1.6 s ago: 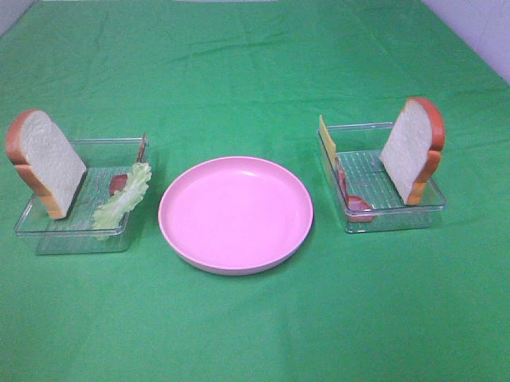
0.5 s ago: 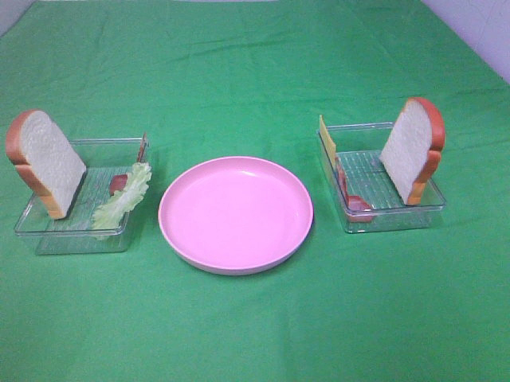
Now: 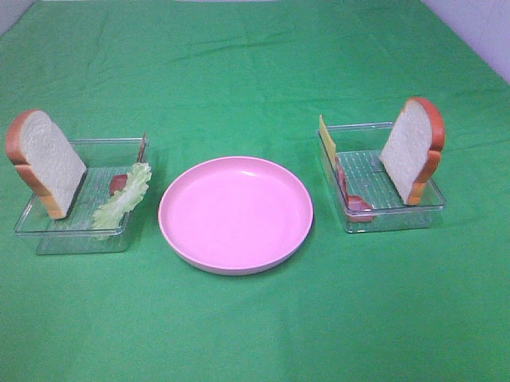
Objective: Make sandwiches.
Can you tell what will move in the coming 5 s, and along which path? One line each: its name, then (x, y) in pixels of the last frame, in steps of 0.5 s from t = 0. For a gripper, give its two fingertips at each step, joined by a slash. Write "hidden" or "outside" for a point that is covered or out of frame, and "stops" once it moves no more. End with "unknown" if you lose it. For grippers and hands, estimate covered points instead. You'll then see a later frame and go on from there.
white bread slice: (45, 163) (45, 163) (45, 163) (45, 163) (45, 163) (45, 163) (45, 163) (46, 163) (47, 162) (43, 141) (54, 85)
left gripper: outside outside outside outside outside outside (1, 143)/(34, 138) (12, 151)/(51, 148) (20, 149)/(46, 146) (17, 128)/(38, 125) (18, 63)/(39, 58)

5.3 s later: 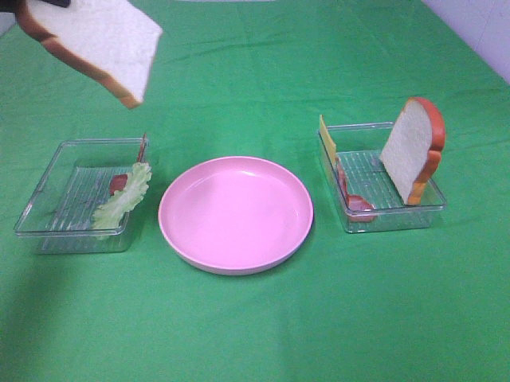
white bread slice: (92, 44) (200, 131) (244, 185) (246, 204) (237, 212) (230, 219) stops
left gripper: (46, 14)/(68, 6) (167, 115)/(187, 108) (217, 171)/(236, 166) (216, 187)/(249, 178) (194, 179)/(241, 172) (161, 144)/(213, 143) (126, 106)/(183, 110) (96, 140)/(156, 147) (79, 189)/(139, 200) (94, 195)/(152, 206) (113, 195)/(144, 200)

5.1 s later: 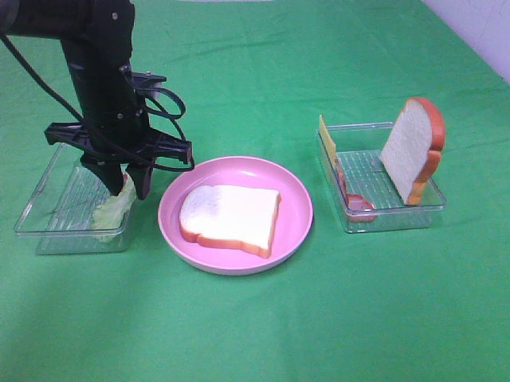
lettuce leaf: (120, 202) (128, 189) (137, 176) (234, 160) (273, 198) (238, 204) (235, 207) (232, 210) stops
left gripper: (116, 195)/(143, 199) (128, 180)/(145, 182) (139, 164)/(147, 165) (216, 145)/(224, 143) (258, 183)/(264, 181) (206, 188)/(214, 188) (169, 157)/(194, 159) (131, 125)/(175, 131) (104, 108)/(160, 115) (107, 131)/(158, 136) (113, 147)/(157, 151)

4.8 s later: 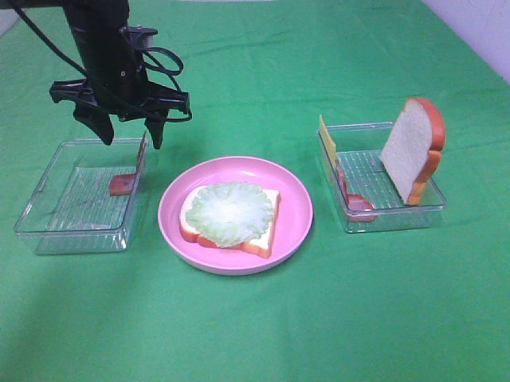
bacon strip: (131, 169) (131, 169) (131, 169) (166, 149) (201, 130) (269, 167) (246, 187) (229, 190) (225, 193) (222, 196) (222, 197)
left gripper: (108, 145)/(157, 149) (120, 150)/(156, 152) (139, 146)/(146, 147) (165, 124)/(172, 123) (191, 101)/(198, 99) (260, 136)/(268, 134) (214, 159)/(221, 159) (203, 158)/(221, 160) (167, 88)/(216, 89) (130, 13)/(210, 13) outside

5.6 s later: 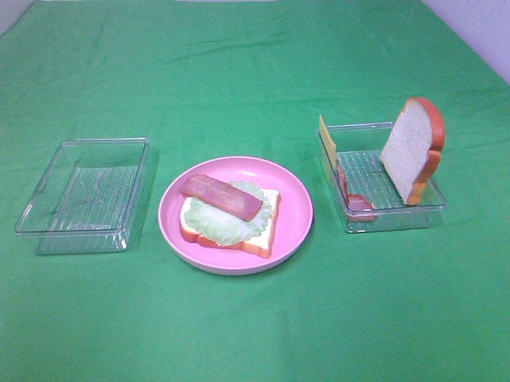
bacon strip: (351, 196) (351, 196) (351, 196) (351, 196) (351, 196) (351, 196) (352, 196) (353, 195) (356, 181) (331, 162) (250, 155)
right gripper: outside outside outside outside (428, 109)/(485, 115) (350, 150)/(395, 150) (329, 172)/(364, 169) (337, 181)/(362, 179) (347, 170)/(358, 169) (330, 145)/(336, 147) (250, 133)/(256, 136)

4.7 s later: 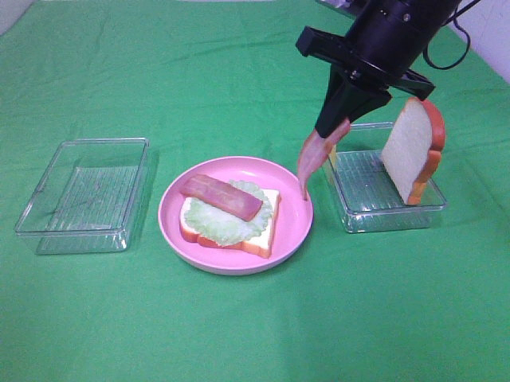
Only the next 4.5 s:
bacon strip: (316, 154) (217, 156) (221, 172) (232, 190) (238, 201) stops
right gripper: (319, 134)/(325, 137) (216, 132)/(221, 136) (223, 153)/(241, 155) (238, 174)/(269, 175) (243, 167)/(293, 166) (291, 125)/(336, 119) (317, 115)/(354, 110) (317, 131)/(348, 127) (321, 142)/(342, 138) (329, 147)/(337, 144)

